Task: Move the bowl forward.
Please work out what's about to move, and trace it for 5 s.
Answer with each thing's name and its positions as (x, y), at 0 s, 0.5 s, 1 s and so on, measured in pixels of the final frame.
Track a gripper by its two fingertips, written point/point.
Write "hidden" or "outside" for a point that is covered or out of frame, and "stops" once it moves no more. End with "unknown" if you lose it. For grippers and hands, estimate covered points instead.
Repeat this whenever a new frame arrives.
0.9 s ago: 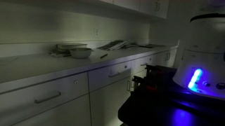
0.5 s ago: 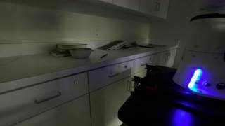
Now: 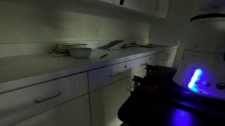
white bowl: (81, 53) (81, 53) (81, 53) (81, 53) (81, 53) (84, 53) (76, 50) (76, 51) (80, 52) (84, 55) (86, 56)
gripper: (120, 5)/(113, 0) (100, 26)/(91, 24) (83, 38)/(73, 38) (80, 46)/(71, 49) (80, 52)/(75, 54) (79, 54)/(78, 54) (70, 52)/(69, 52) (62, 50)/(61, 50) (74, 55)/(74, 55) (76, 55)/(76, 55) (78, 51)/(71, 53)

